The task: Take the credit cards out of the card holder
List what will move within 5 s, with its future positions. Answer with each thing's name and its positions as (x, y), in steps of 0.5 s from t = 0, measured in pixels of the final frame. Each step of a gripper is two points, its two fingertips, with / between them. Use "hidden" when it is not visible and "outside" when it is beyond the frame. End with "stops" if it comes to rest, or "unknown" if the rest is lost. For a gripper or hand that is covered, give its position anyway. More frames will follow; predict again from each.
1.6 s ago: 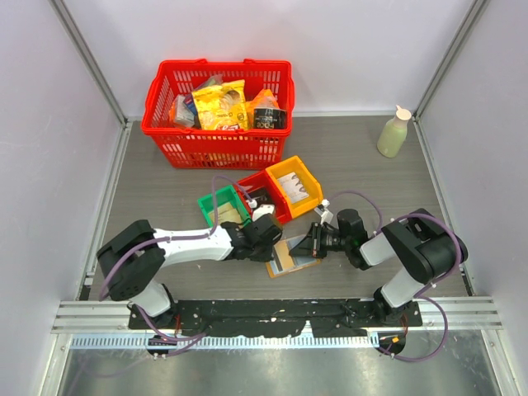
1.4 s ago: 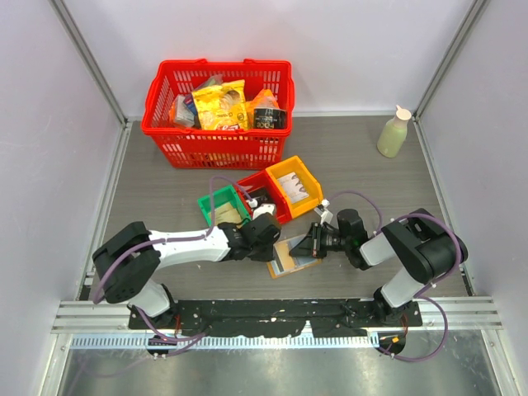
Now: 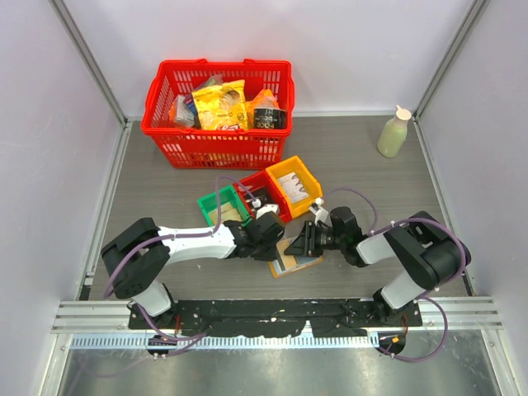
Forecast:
gold credit card: (285, 254) (287, 254) (290, 254) (292, 254) (294, 255) (296, 255) (302, 249) (313, 235) (287, 231) (274, 226) (266, 224)
robot's left gripper: (274, 257)/(274, 257) (276, 257)/(276, 257) (276, 257)/(276, 257) (278, 256)/(278, 256) (281, 256)/(283, 256) (287, 256)/(287, 256) (285, 256)/(285, 256) (277, 253)/(279, 253) (253, 215)/(274, 205) (253, 220)/(271, 205) (261, 216)/(265, 213)
robot's right gripper: (285, 253)/(288, 253) (288, 251)/(289, 252) (290, 251)/(291, 251) (297, 251)/(297, 252) (298, 253)/(298, 253) (298, 254)/(298, 254) (304, 250)/(304, 250) (317, 232)/(317, 232) (292, 230)/(293, 229) (273, 224)/(273, 223) (268, 226)/(269, 226)

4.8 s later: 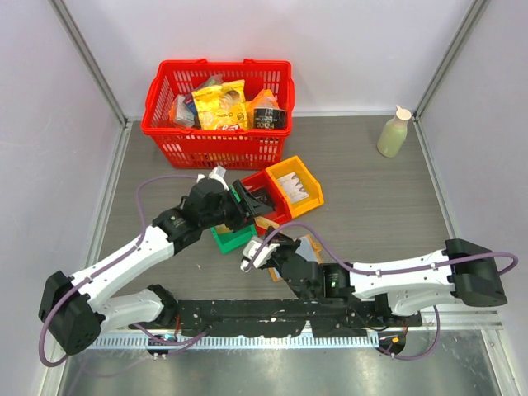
gold credit card: (266, 224) (259, 223) (230, 218) stops
robot's left gripper: (257, 218)/(269, 209) (259, 212)/(259, 212) (225, 205)/(225, 205) (224, 208)/(224, 208) (214, 210)/(232, 201) (227, 206)/(249, 201) (270, 245)/(281, 245) (275, 254)/(280, 255) (273, 255)/(277, 255) stops
robot's right gripper: (269, 227)/(269, 226) (264, 230)/(268, 226) (275, 219)/(303, 203) (289, 228)/(316, 219) (294, 236)/(319, 229) (293, 247)/(313, 241) (298, 246)/(315, 242) (293, 239)/(309, 234) (294, 243)/(310, 239) (296, 248)/(311, 245) (297, 249)/(302, 247)

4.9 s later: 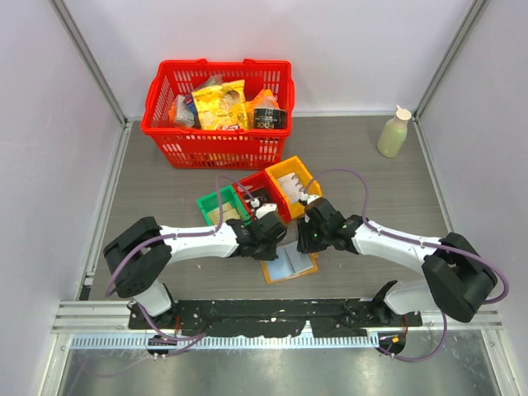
robot's left gripper: (272, 256)/(274, 256) (270, 257)/(272, 257) (264, 254)/(266, 254) (263, 256)/(265, 256) (262, 259)/(263, 259) (263, 259)/(263, 259) (264, 259)/(264, 259) (256, 254)/(256, 254) (271, 259)/(271, 259) stops
robot's right gripper: (298, 249)/(304, 247) (287, 251)/(291, 250) (286, 256)/(296, 253) (285, 251)/(301, 246) (288, 250)/(305, 245) (290, 253)/(301, 249) (283, 252)/(289, 250) (275, 259)/(283, 256) (285, 257)/(293, 255) (286, 258)/(290, 258) (291, 255)/(291, 255)

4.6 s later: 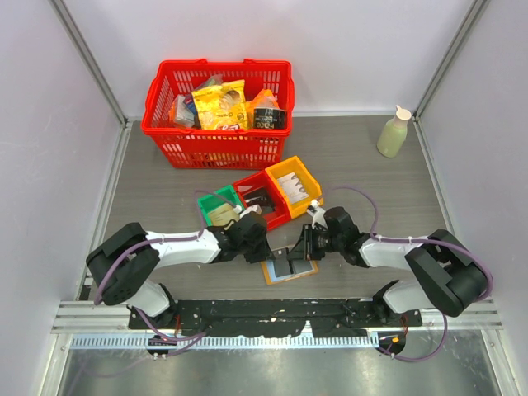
black credit card: (281, 263) (282, 263) (283, 263) (284, 262) (289, 261) (290, 261) (302, 247) (311, 236) (298, 240) (288, 243) (268, 217)
robot's left gripper: (273, 257)/(273, 257) (274, 257)/(274, 257) (274, 257)/(274, 257) (275, 257)/(275, 257) (275, 257)/(275, 257) (275, 257)/(275, 257) (275, 257)/(275, 257) (258, 238)/(279, 238) (271, 213)/(287, 235) (281, 238)/(283, 254) (277, 240)/(277, 240)
robot's right gripper: (288, 257)/(289, 257) (293, 254)/(293, 254) (291, 255)/(295, 256) (289, 257)/(289, 257) (295, 255)/(295, 256) (291, 255)/(293, 256) (305, 242)/(305, 242) (315, 228)/(315, 228) (294, 237)/(294, 236) (290, 242)/(290, 242) (291, 244)/(298, 229)

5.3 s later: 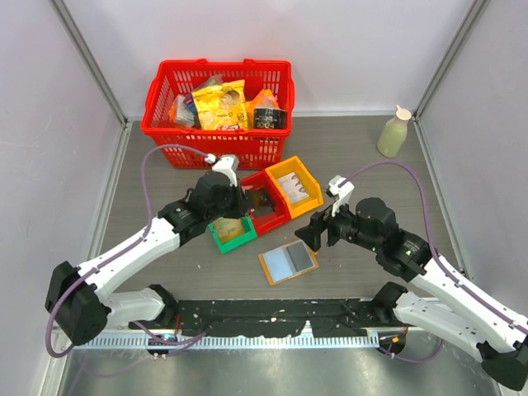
robot's left gripper: (250, 204)/(250, 204) (263, 196)/(263, 196) (256, 199)/(271, 192) (252, 196)/(269, 191) (267, 250)/(277, 249) (270, 260)/(273, 260) stops
robot's right gripper: (296, 231)/(314, 216) (300, 232)/(320, 223) (305, 232)/(326, 225) (300, 240)/(315, 235) (294, 250)/(309, 246) (296, 252)/(310, 249) (287, 238)/(301, 234) (294, 249)/(310, 245) (291, 253)/(307, 249) (292, 253)/(302, 251) (286, 253)/(294, 251)

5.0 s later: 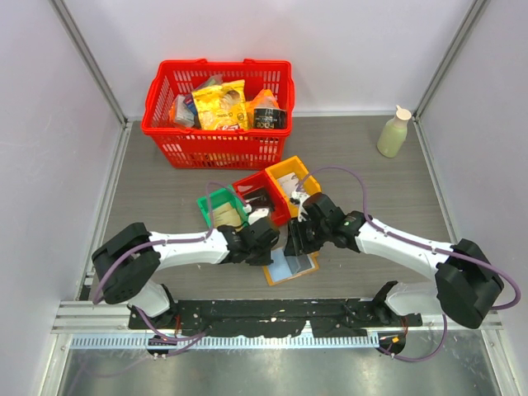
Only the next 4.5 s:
gold credit card: hidden (281, 264) (281, 264) (283, 263) (286, 261) (289, 260) (290, 259) (302, 247) (307, 234) (299, 233)
robot's left gripper: (270, 261)/(270, 261) (264, 262)/(264, 262) (269, 254)/(269, 254) (275, 259)/(275, 259) (275, 259)/(275, 259) (274, 259)/(274, 259) (274, 259)/(274, 259) (274, 259)/(274, 259) (263, 254)/(277, 252) (251, 221)/(279, 226)
robot's right gripper: (285, 254)/(293, 252) (277, 258)/(287, 254) (288, 256)/(295, 255) (290, 260)/(294, 260) (293, 259)/(293, 259) (299, 255)/(300, 255) (294, 256)/(296, 257) (307, 244)/(307, 244) (314, 232)/(315, 232) (306, 228)/(306, 228)

